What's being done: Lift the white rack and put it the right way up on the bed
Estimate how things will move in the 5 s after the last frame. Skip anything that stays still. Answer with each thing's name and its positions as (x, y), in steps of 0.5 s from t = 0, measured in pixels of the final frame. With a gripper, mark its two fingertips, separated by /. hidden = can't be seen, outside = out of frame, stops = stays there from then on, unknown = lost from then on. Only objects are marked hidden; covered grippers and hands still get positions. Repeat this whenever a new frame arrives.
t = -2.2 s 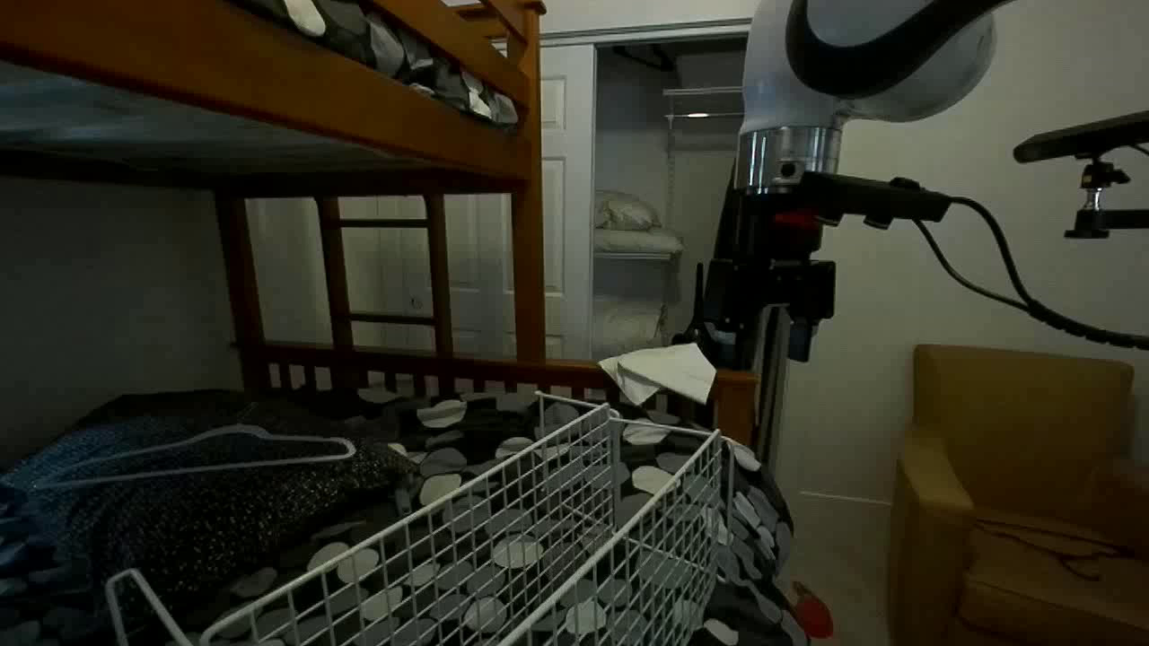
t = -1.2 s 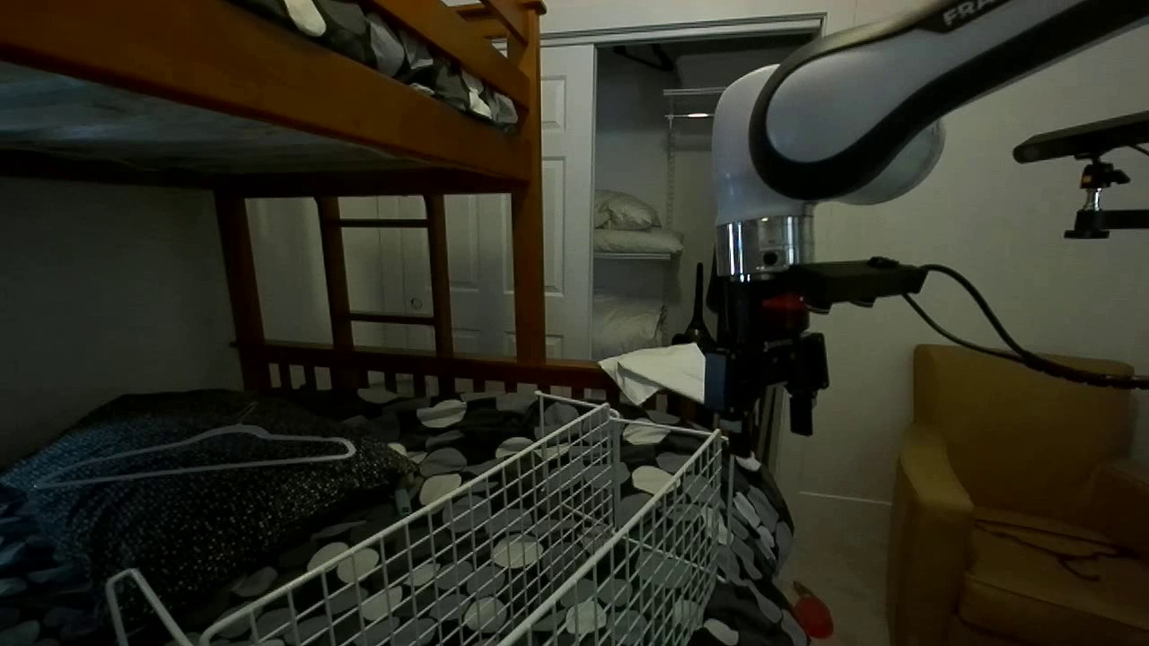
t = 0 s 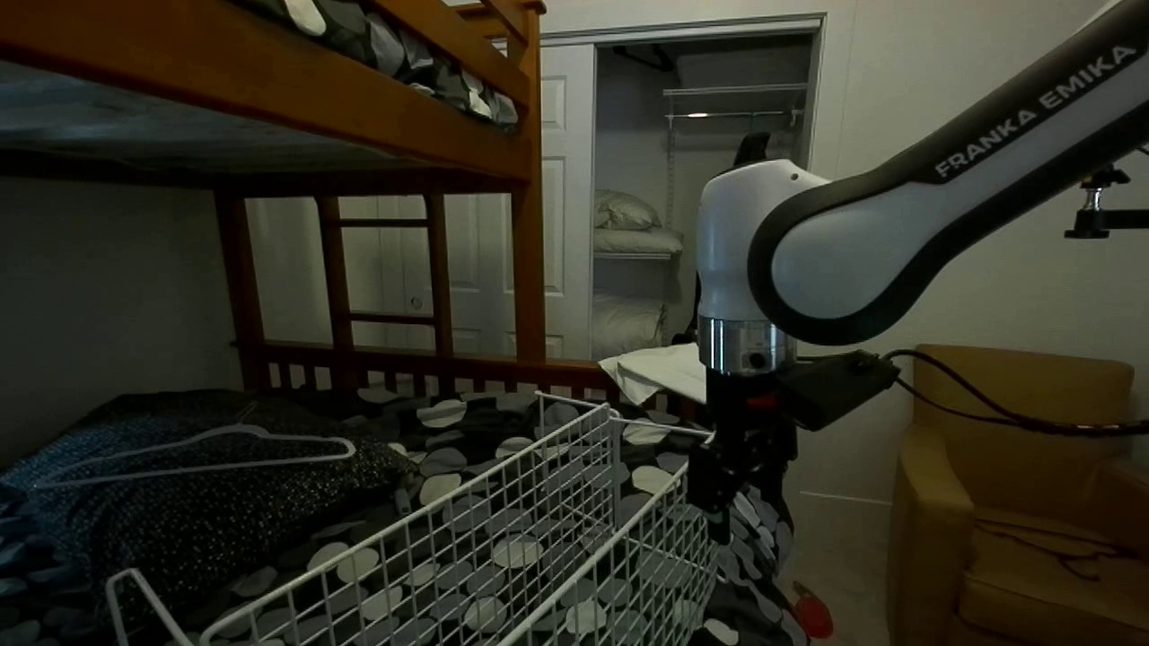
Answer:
white wire rack: (517, 567) (517, 567) (517, 567) (515, 567) (510, 567) (499, 564) (483, 558) (463, 549) (447, 541) (442, 537) (438, 535)
gripper: (769, 502)/(722, 539) (739, 517)/(695, 557) (706, 535)/(673, 587) (677, 531)/(646, 584) (669, 526)/(636, 576) (660, 508)/(627, 559) (641, 460)/(607, 506) (614, 445)/(578, 486) (585, 419)/(547, 456) stops

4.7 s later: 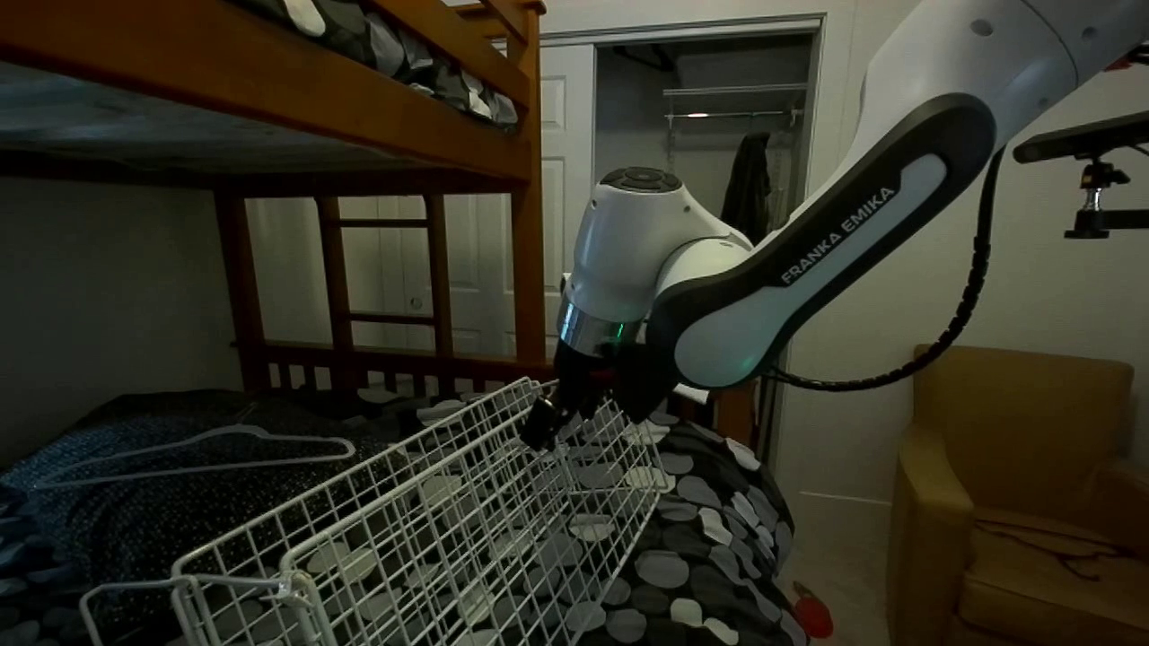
white wire rack: (442, 537) (435, 533) (415, 518) (386, 500) (363, 490) (348, 484) (332, 478) (319, 474) (310, 472) (303, 470) (298, 467)
gripper: (583, 417)/(544, 454) (575, 411)/(536, 446) (540, 391)/(497, 420) (498, 367)/(453, 390) (474, 356)/(428, 377) (462, 349)/(415, 369) (439, 339)/(391, 355) (425, 334)/(377, 348) (416, 328)/(365, 340) (415, 329)/(359, 335) (409, 327)/(350, 332)

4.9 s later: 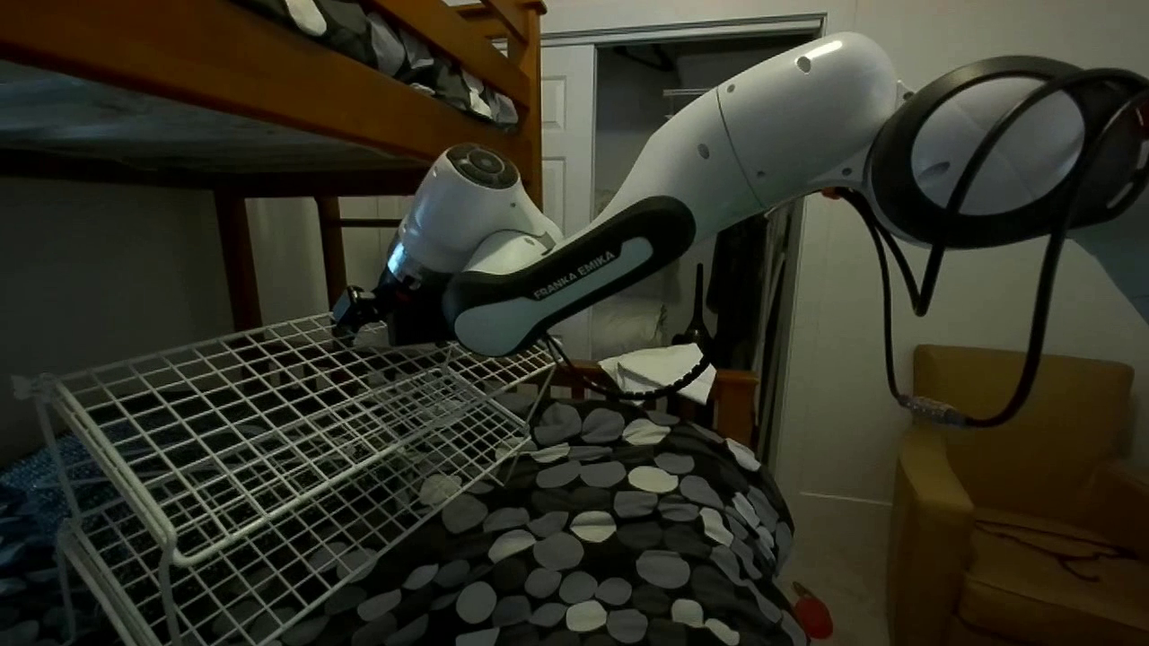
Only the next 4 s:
white wire rack: (298, 468) (299, 464) (301, 459) (304, 455) (315, 451) stops
gripper: (410, 328)/(351, 333) (409, 325)/(348, 330) (418, 320)/(353, 325) (434, 314)/(366, 316) (455, 255)/(393, 253) (463, 244)/(401, 241) (475, 253)/(411, 256) (515, 238)/(451, 246) (556, 232)/(495, 240)

